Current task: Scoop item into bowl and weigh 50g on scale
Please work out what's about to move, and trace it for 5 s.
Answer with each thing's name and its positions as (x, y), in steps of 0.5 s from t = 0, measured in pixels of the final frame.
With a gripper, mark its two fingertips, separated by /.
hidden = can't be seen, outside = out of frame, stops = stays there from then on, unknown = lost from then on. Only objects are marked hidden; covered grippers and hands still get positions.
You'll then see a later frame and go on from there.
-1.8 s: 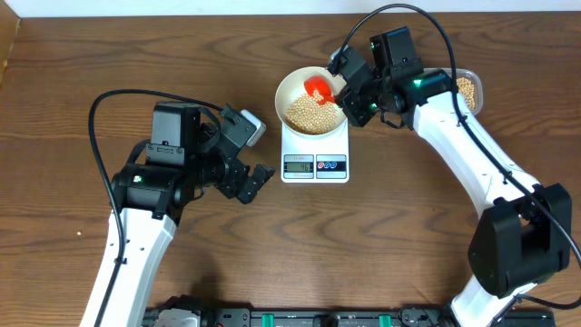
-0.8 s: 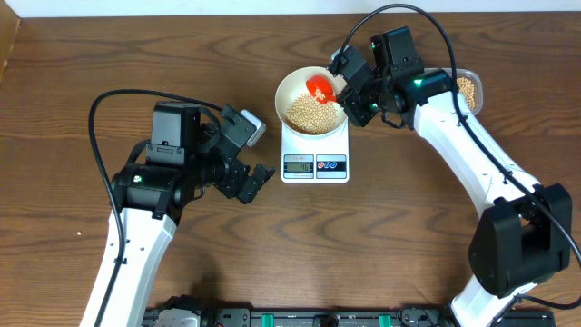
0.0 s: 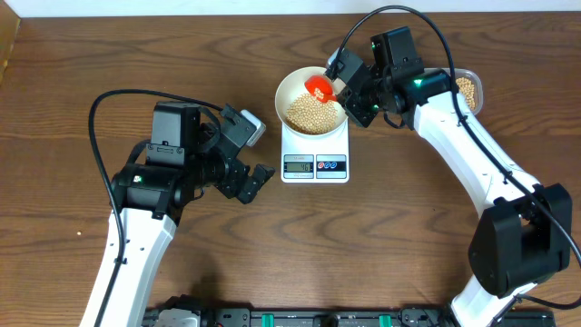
red plastic scoop: (320, 89) (320, 88) (320, 86) (321, 86) (325, 73) (385, 37) (448, 69) (455, 89) (452, 89) (449, 88) (443, 89)
robot's right gripper: (340, 99)/(340, 99) (339, 96)/(339, 96) (339, 96)/(339, 96) (340, 95)/(340, 95) (338, 94)/(338, 94) (399, 50)/(399, 50) (467, 88)/(467, 88) (465, 99)/(465, 99) (463, 94)/(463, 94) (459, 94)/(459, 94) (449, 97)/(449, 97)

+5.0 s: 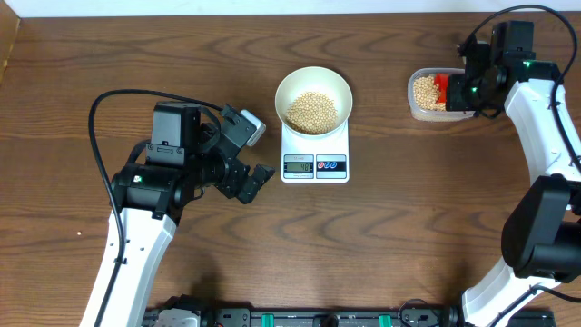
red plastic scoop: (443, 89) (445, 84) (446, 79) (430, 73) (385, 65) (340, 62) (330, 70) (328, 75) (323, 74) stops
robot's right gripper: (449, 97)/(449, 97) (456, 96)/(456, 96) (464, 92)/(464, 92) (460, 79)/(460, 79) (420, 62)/(420, 62) (364, 74)/(364, 74) (345, 83)/(345, 83) (351, 85)/(351, 85) (346, 85)/(346, 85) stops

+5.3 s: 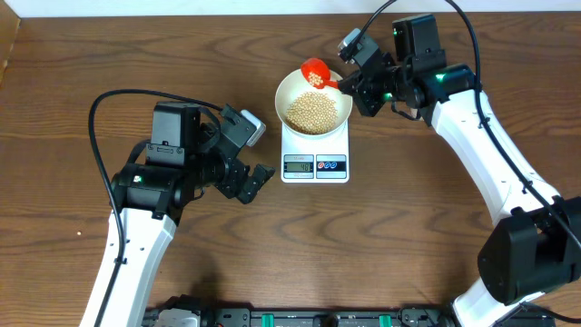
red plastic scoop: (318, 74) (315, 74) (321, 67) (330, 59) (373, 58) (438, 62) (464, 63) (451, 68) (447, 61) (403, 41) (332, 56)
robot's right gripper: (341, 85)/(341, 85) (338, 85)/(338, 85) (340, 80)/(340, 80) (360, 69)/(360, 69) (384, 60)/(384, 60) (470, 75)/(470, 75) (487, 77)/(487, 77) (459, 84)/(459, 84) (464, 85)/(464, 85) (407, 46)/(407, 46) (354, 73)/(354, 73)

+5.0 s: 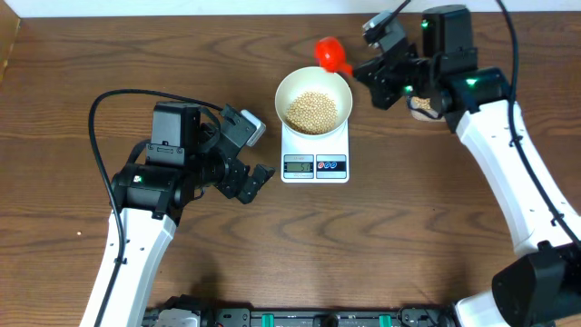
red plastic scoop: (332, 56) (319, 80) (317, 88) (316, 93) (315, 96) (312, 99) (310, 104) (312, 99) (316, 94) (325, 79) (331, 67)
robot's right gripper: (354, 73)/(354, 73) (341, 92)/(341, 92) (333, 100)/(333, 100) (332, 102)/(332, 102) (332, 103)/(332, 103) (327, 109)/(327, 109) (325, 113)/(325, 113) (319, 116)/(319, 116) (337, 101)/(337, 101) (341, 95)/(341, 95) (379, 69)/(379, 69)

